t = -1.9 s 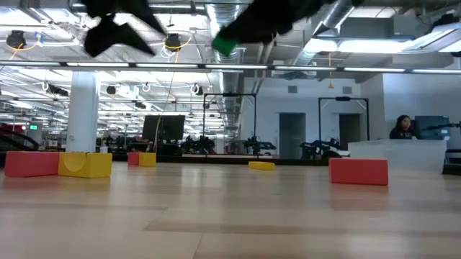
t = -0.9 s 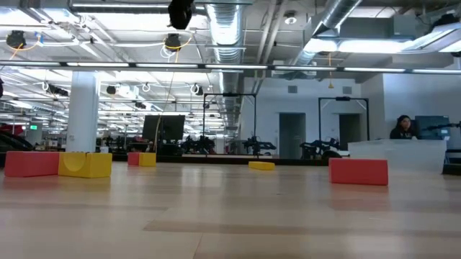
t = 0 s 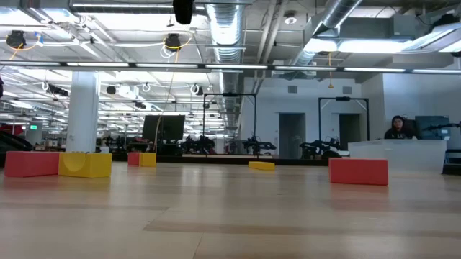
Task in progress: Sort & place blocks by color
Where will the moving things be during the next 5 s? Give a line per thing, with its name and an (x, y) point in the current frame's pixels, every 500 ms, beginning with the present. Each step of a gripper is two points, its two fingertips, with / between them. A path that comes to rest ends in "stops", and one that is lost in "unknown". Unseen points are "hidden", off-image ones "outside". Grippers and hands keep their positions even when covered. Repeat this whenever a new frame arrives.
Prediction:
robot's left gripper: outside outside (211, 0)/outside outside outside outside (101, 9)/outside (156, 20)/outside (171, 28)/outside (140, 80)/(149, 61) (160, 83)/(170, 65)
robot's right gripper: outside outside outside (266, 63)/(280, 72) (316, 90)/(326, 104) (322, 84)/(331, 109) (330, 23)/(343, 49) (356, 62)/(368, 93) (292, 79)/(301, 102) (346, 138)/(338, 142) (353, 163)/(343, 160)

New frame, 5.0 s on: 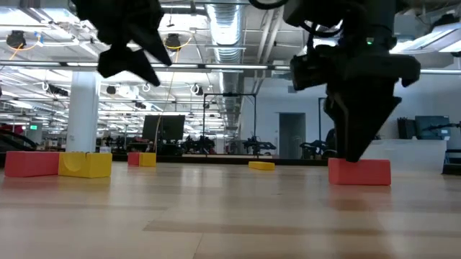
red rectangular block: (359, 172) (359, 171) (303, 91) (309, 56) (437, 57) hidden hidden hidden hidden hidden hidden
red rectangular block: (33, 164) (33, 164) (33, 164) (33, 164) (33, 164) (33, 164) (33, 164) (33, 164) (33, 164) (37, 160) (45, 164)
yellow arch block: (85, 165) (85, 165) (85, 165) (85, 165) (85, 165) (85, 165) (85, 165) (85, 165) (85, 165) (87, 165) (96, 165)
robot's left gripper: (160, 83)/(170, 65) (185, 82)/(196, 59) (239, 71)/(251, 38) (265, 63)/(273, 25) (255, 67)/(263, 34) (210, 77)/(221, 55) (164, 73)/(177, 56) (132, 90)/(144, 71) (63, 106)/(76, 96) (23, 153)/(33, 153) (28, 175)/(29, 177)
robot's right gripper: (353, 163)/(343, 160) (369, 183)/(360, 178) (297, 90)/(296, 93) (290, 67)/(289, 69) outside outside outside (362, 12)/(362, 49) (315, 16)/(317, 58) (309, 6)/(311, 52) (308, 6)/(311, 51)

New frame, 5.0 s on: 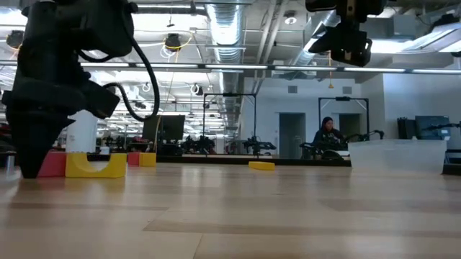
red rectangular block: (45, 164) (145, 77) (196, 34) (210, 36) (218, 37) hidden hidden hidden hidden hidden hidden
red cube: (135, 159) (135, 159) (135, 159) (135, 159) (135, 159) (135, 159) (135, 159) (135, 159) (135, 159) (135, 159) (153, 128)
robot's left gripper: (28, 175)/(29, 177) (149, 79)/(149, 75) (194, 57)/(193, 56) (197, 54)/(196, 53) (195, 54)/(195, 48) (187, 80)/(192, 77) (173, 106)/(180, 105) (134, 121)/(144, 123) (139, 142)/(151, 141) (131, 163)/(141, 164) (146, 148)/(151, 147)
robot's right gripper: (308, 6)/(311, 51) outside/(252, 22) (197, 1)/(205, 41) (202, 31)/(211, 52) (308, 56)/(313, 70) outside outside outside (371, 9)/(374, 54) (360, 16)/(366, 58) (332, 31)/(343, 66)

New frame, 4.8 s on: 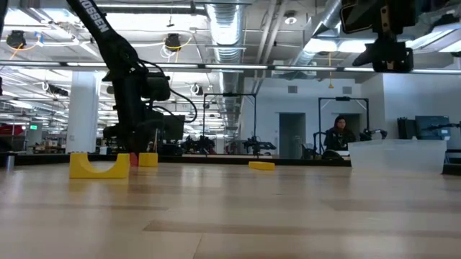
red cube: (135, 159) (180, 81) (216, 16) (222, 0) hidden hidden hidden (301, 5) (457, 36) hidden hidden
robot's left gripper: (137, 162)/(141, 162) (184, 94)/(188, 90) (226, 11)/(228, 4) outside outside outside outside outside (197, 87)/(208, 76) (177, 125)/(189, 122) (169, 135)/(180, 133)
robot's right gripper: (345, 26)/(353, 64) (304, 30)/(316, 62) outside/(267, 13) outside/(238, 6) outside outside outside outside outside outside outside

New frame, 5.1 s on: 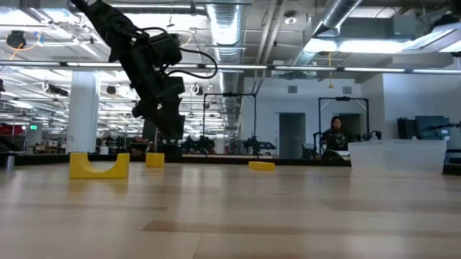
yellow cube: (155, 160) (155, 160) (155, 160) (155, 160) (155, 160) (158, 160) (158, 160) (157, 160) (195, 86) (228, 21) (233, 8)
robot's left gripper: (169, 135)/(180, 132) (163, 135)/(174, 133) (154, 144)/(166, 140) (150, 156)/(163, 153) (157, 156)/(164, 154) (173, 147)/(174, 147) (171, 142)/(174, 140) (154, 169)/(167, 166) (202, 130)/(204, 124) (244, 8)/outside (247, 9)/(245, 1)
robot's right gripper: outside (356, 29)/(375, 59) (329, 25)/(347, 55) (317, 33)/(336, 62) (309, 33)/(328, 62) outside/(295, 34) outside/(296, 34) (279, 3)/(293, 38) outside/(279, 30) outside/(249, 20) outside/(229, 19)

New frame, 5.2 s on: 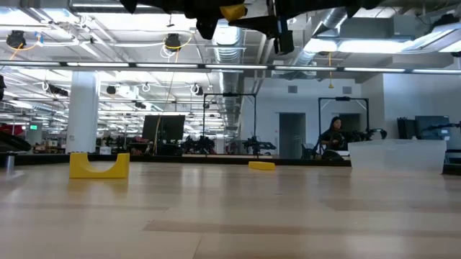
yellow cube: (233, 10) (232, 4) (231, 19) (229, 33) (231, 29) (253, 45) (290, 73) (326, 102) (366, 128) (396, 151) (398, 166)
robot's left gripper: (246, 10)/(244, 1) (246, 6)/outside (244, 21)/(242, 15) (241, 33)/(240, 28) (241, 31)/(241, 26) (250, 36)/(250, 31) (251, 40)/(251, 35) (227, 74)/(233, 69) (179, 113)/(188, 110) (144, 119)/(146, 117) (105, 148)/(96, 144)
robot's right gripper: outside/(229, 23) outside/(227, 7) outside/(230, 25) (228, 14)/(238, 45) (226, 11)/(234, 42) (228, 21)/(237, 51) (233, 36)/(239, 51) (273, 88)/(282, 97) (360, 123)/(371, 123) (386, 152)/(401, 150) (380, 153)/(402, 150)

